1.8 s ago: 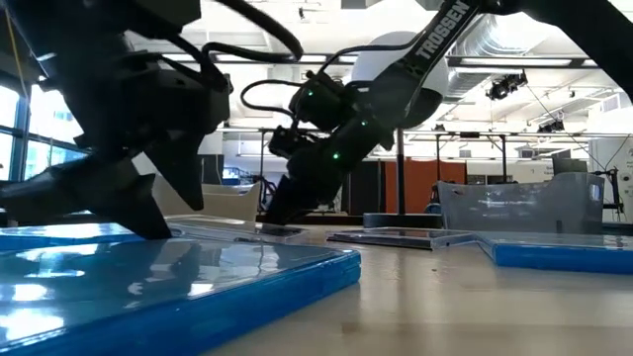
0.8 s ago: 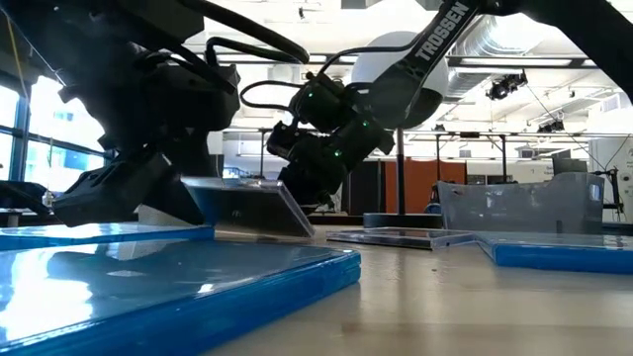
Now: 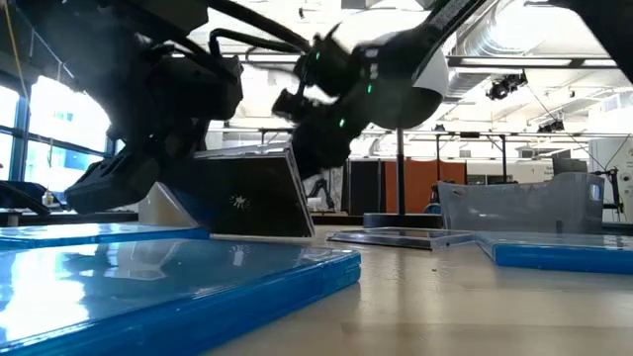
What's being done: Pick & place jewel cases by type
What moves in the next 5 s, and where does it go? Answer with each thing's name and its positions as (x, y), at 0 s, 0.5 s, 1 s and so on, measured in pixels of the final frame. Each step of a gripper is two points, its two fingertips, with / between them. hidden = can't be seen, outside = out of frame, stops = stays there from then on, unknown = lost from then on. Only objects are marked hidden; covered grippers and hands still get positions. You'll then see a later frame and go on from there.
clear jewel case with black insert: (242, 195) (237, 129) (222, 121) (206, 113) (198, 123) (201, 159) (205, 180) (211, 186) hidden hidden hidden
robot's left gripper: (208, 199)/(206, 202) (220, 129)/(220, 130) (202, 92)/(201, 93) (174, 71)/(175, 71) (187, 135)/(188, 135) (191, 160)/(192, 160) (187, 175)/(191, 174) (186, 169)/(195, 165) (189, 125)/(199, 122) (220, 140)/(223, 127) (247, 166)/(250, 154)
robot's right gripper: (265, 194)/(265, 192) (331, 89)/(332, 85) (363, 25)/(363, 30) (354, 61)/(356, 64) (351, 71)/(353, 73) (352, 72)/(354, 74) (352, 72)/(354, 74) (352, 72)/(354, 73) (352, 73)/(354, 74) (363, 86)/(358, 85) (411, 178)/(395, 173)

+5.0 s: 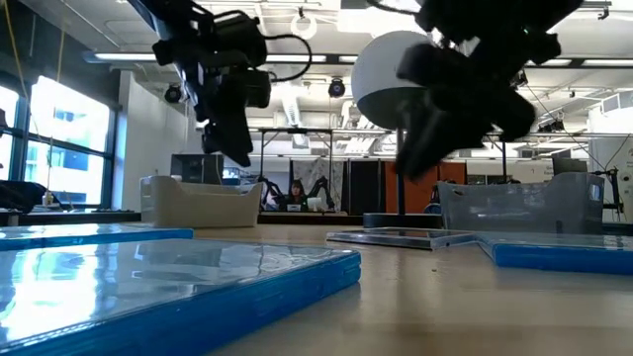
clear jewel case with black insert: (400, 237) (400, 237) (397, 237) (382, 236) (364, 236) (321, 235) (274, 226) (221, 207) (160, 220) (154, 226) (154, 226)
robot's left gripper: (247, 166)/(250, 154) (278, 171)/(288, 161) (321, 214)/(333, 201) (337, 239)/(350, 225) (319, 237)/(331, 217) (282, 229)/(294, 209) (234, 213)/(244, 193) (193, 193)/(203, 181) (120, 195)/(124, 193) (105, 190)/(111, 191) (91, 144)/(98, 136)
robot's right gripper: (411, 178)/(395, 173) (458, 221)/(431, 206) (474, 244)/(441, 224) (430, 245)/(403, 223) (407, 229)/(379, 207) (384, 259)/(356, 234) (346, 236)/(319, 210) (266, 234)/(247, 204) (231, 238)/(216, 208) (257, 251)/(241, 220) (265, 253)/(247, 223)

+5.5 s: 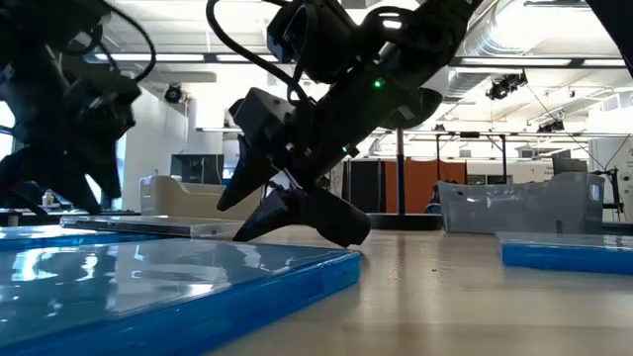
clear jewel case with black insert: (154, 226) (156, 224) (176, 212) (193, 185) (200, 153) (209, 123) (229, 146) (211, 170) (199, 167) (198, 180) (199, 183)
blue plastic disc case: (88, 236) (100, 237) stops
robot's left gripper: (96, 210)/(115, 196) (112, 224)/(133, 205) (130, 207)/(151, 183) (129, 209)/(150, 185) (173, 105)/(182, 72) (174, 22)/outside (169, 7)/outside (168, 14)/outside (167, 13)/outside (169, 17)/outside (165, 11)/outside
robot's right gripper: (237, 243)/(220, 212) (228, 239)/(210, 208) (214, 216)/(201, 185) (223, 208)/(220, 196) (224, 182)/(224, 179) (236, 126)/(236, 123) (244, 150)/(244, 148) (226, 167)/(227, 159) (187, 154)/(192, 142) (174, 125)/(181, 118) (195, 129)/(196, 120)

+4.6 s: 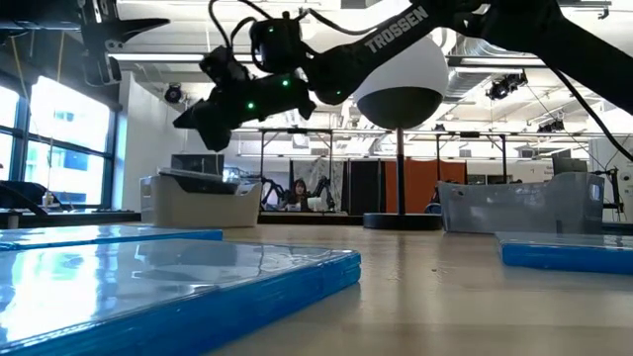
robot's left gripper: (169, 18)/outside (165, 10)/outside stops
robot's right gripper: (176, 121)/(183, 114) (217, 152)/(214, 144) (245, 186)/(241, 175) (193, 163)/(192, 148) (202, 168)/(200, 154) (235, 193)/(231, 181) (190, 141)/(192, 131) (195, 122)/(196, 113) (233, 155)/(230, 146) (246, 182)/(244, 172) (225, 172)/(224, 161)

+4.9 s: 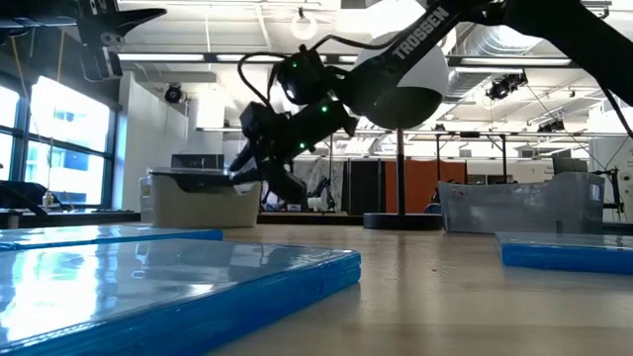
robot's left gripper: (165, 7)/outside (167, 11)/outside (158, 48)/(156, 16) (167, 88)/(164, 68) (196, 137)/(199, 147) (206, 181)/(207, 195) (192, 177)/(190, 192) (193, 159)/(191, 174) (154, 145)/(145, 158) (128, 147)/(122, 160) (167, 128)/(168, 138)
robot's right gripper: (230, 180)/(228, 168) (205, 132)/(207, 121) (244, 174)/(240, 163) (250, 126)/(247, 117) (277, 106)/(272, 102) (306, 125)/(299, 119) (309, 127)/(301, 122) (310, 128)/(302, 122) (315, 129)/(306, 125) stops

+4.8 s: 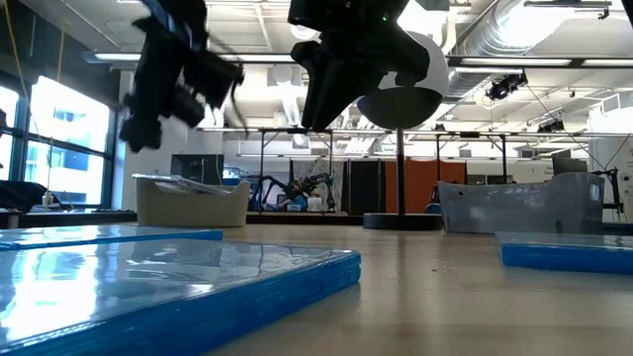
robot's left gripper: (139, 137)/(136, 149) (188, 147)/(187, 157) (173, 166)/(170, 181) (144, 158)/(140, 172) (150, 115)/(148, 128) (116, 114)/(123, 110) (47, 166)/(52, 146) outside/(3, 168) outside/(9, 189) (2, 220)/(32, 193) (92, 210)/(110, 188)
robot's right gripper: (317, 129)/(306, 125) (321, 131)/(310, 127) (321, 131)/(310, 128) (321, 131)/(310, 128) (328, 134)/(317, 131) (315, 118)/(307, 116) (307, 155)/(298, 147) (287, 118)/(277, 112) (288, 119)/(277, 113) (281, 124)/(268, 116) (262, 123)/(252, 116)

